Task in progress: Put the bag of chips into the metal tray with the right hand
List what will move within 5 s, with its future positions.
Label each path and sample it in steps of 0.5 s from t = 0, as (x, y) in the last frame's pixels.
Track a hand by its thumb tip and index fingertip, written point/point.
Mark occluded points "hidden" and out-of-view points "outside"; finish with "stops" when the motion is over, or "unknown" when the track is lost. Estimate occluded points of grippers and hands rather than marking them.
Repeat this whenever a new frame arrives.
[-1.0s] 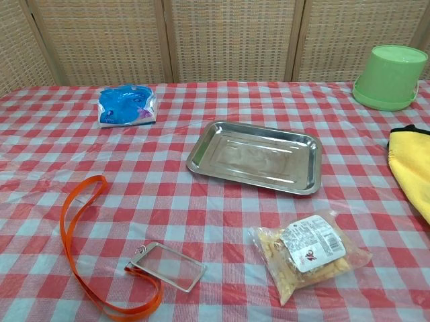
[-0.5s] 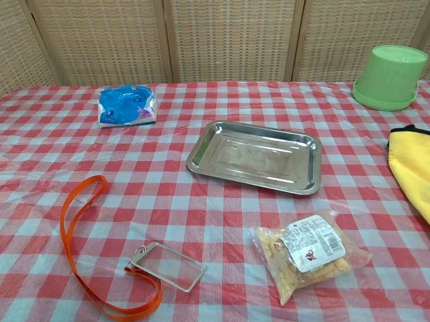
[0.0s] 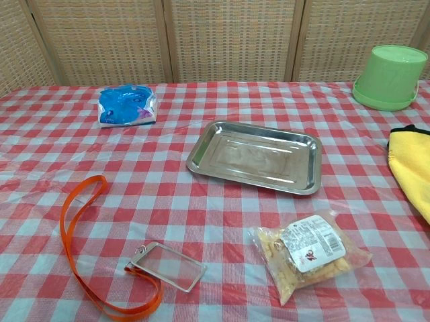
clear bag of chips: (307, 254) (307, 254) (307, 254) (307, 254) (307, 254) (321, 261) (336, 245) (329, 156) (291, 114) (272, 119) (251, 152)
five-fingered robot hand: outside (429, 164)/(417, 76) (399, 228)/(323, 138) (373, 286)/(290, 191) (337, 291)/(267, 210) (333, 290)/(289, 234) (334, 273)/(304, 225) (319, 182)/(299, 138) (283, 133)/(270, 96) (265, 135)/(257, 101) (262, 141)/(246, 101)

